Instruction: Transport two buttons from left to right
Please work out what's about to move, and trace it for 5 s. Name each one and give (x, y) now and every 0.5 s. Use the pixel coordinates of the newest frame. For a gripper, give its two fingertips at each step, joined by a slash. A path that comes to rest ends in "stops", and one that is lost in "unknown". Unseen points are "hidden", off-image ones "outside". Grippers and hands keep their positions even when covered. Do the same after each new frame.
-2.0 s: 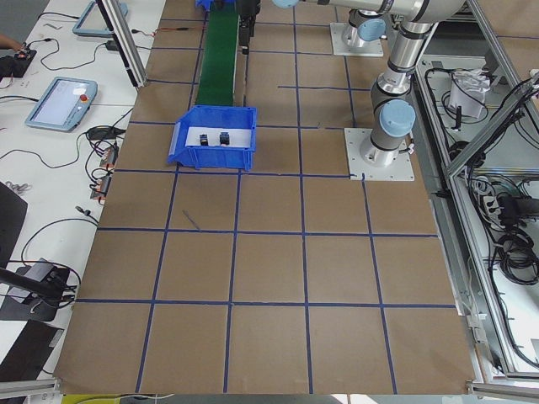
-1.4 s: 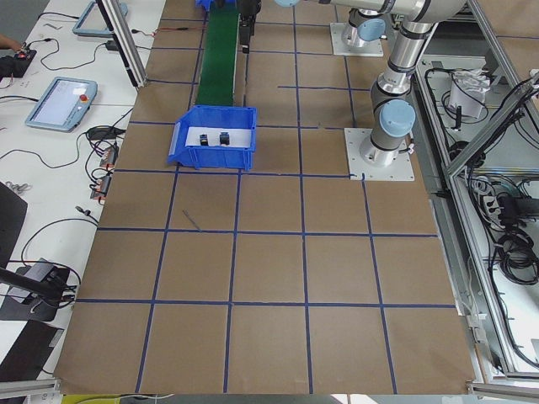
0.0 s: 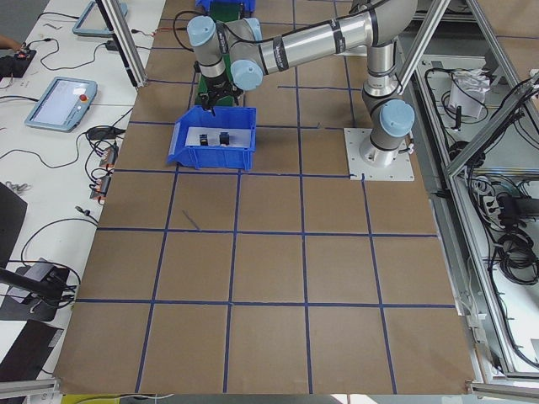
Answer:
yellow push button: (224, 138) (224, 138) (224, 138) (224, 138) (221, 124) (218, 109) (215, 94) (215, 91) (216, 89) stops
robot's left gripper: (216, 115)/(237, 105) (212, 133)/(234, 127) (213, 143)/(234, 136) (217, 146)/(236, 140) (218, 144)/(227, 141) (212, 126)/(221, 122) (212, 102)/(218, 96) (216, 90)/(219, 83) (219, 91)/(219, 84) (219, 93)/(218, 86) (218, 91)/(217, 77)

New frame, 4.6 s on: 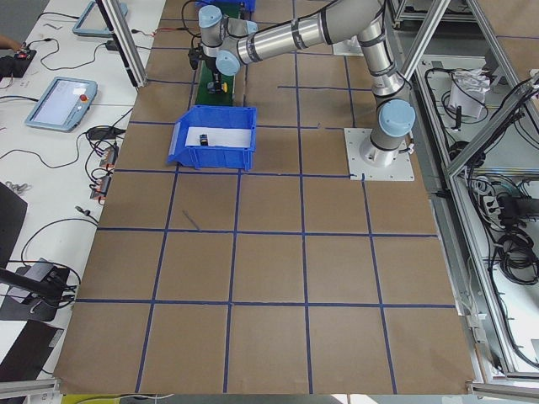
yellow push button: (217, 88) (218, 86) (218, 85) (218, 84) hidden hidden (220, 77) (220, 75) (220, 73) hidden hidden
red push button: (204, 140) (204, 140) (204, 140) (204, 140) (204, 140) (204, 140) (209, 115) (214, 99) (216, 92) stops
robot's left gripper: (218, 93)/(218, 87) (218, 88)/(218, 73) (212, 96)/(221, 80) (197, 122)/(217, 112) (192, 138)/(213, 134) (199, 144)/(210, 142) (203, 118)/(211, 116) (212, 92)/(217, 87) (212, 96)/(213, 90) (211, 99)/(212, 91) (215, 88)/(217, 73)

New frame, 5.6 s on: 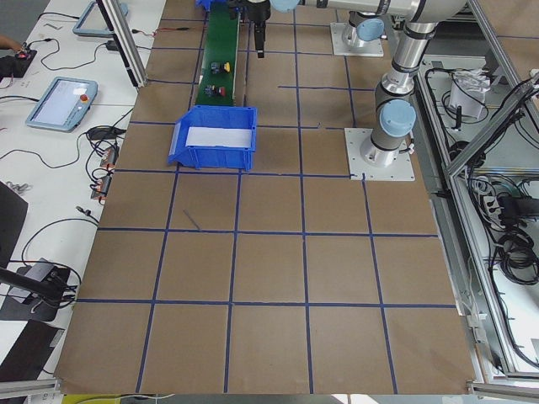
yellow push button: (220, 67) (220, 65) (221, 64) (221, 62) (221, 60) (221, 58) (221, 56) (221, 54) (221, 52) stops
red push button: (216, 91) (216, 89) (216, 86) (216, 84) (216, 82) (216, 80) (217, 78) (217, 76) (217, 74) stops
robot's right gripper: outside (240, 0)/outside (234, 8)/outside (229, 20)/(231, 9) (226, 25)/(228, 15) (224, 28)/(226, 18) stops

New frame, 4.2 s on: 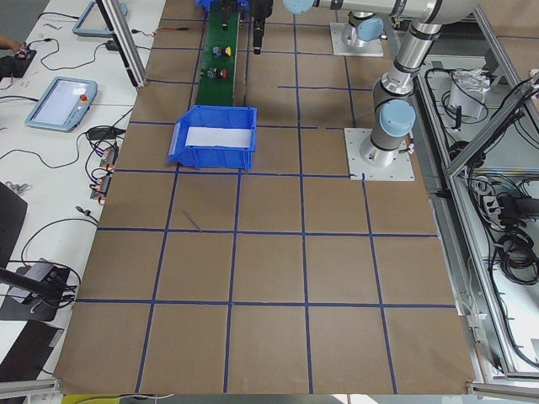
yellow push button: (221, 51) (222, 50) (222, 48) (222, 46) (222, 44) (222, 43) (222, 41) (222, 39) hidden hidden hidden
red push button: (217, 73) (217, 71) (217, 69) (217, 67) (218, 65) (218, 64) (219, 62) (219, 60) (219, 58) stops
robot's right gripper: (225, 32)/(227, 22) (225, 32)/(227, 21) (224, 30)/(226, 20) (223, 34)/(224, 23) (215, 41)/(217, 30) (215, 50)/(215, 39) (215, 47)/(216, 36) (215, 46)/(216, 37) (215, 40)/(216, 36) (207, 10)/(208, 6) outside

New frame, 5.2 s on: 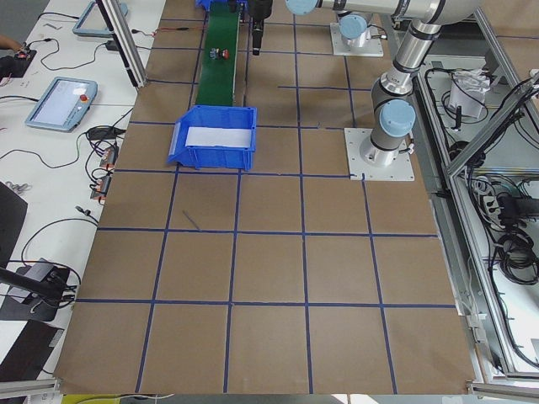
red push button: (220, 54) (220, 52) (220, 50) (220, 48) (220, 47) (221, 45) (221, 43) (221, 42) (221, 40) (221, 39) hidden
robot's right gripper: outside outside outside outside outside outside (209, 15)/(206, 6) (211, 39)/(208, 29) (215, 44)/(213, 35) (219, 41)/(219, 37) (208, 19)/(208, 15)

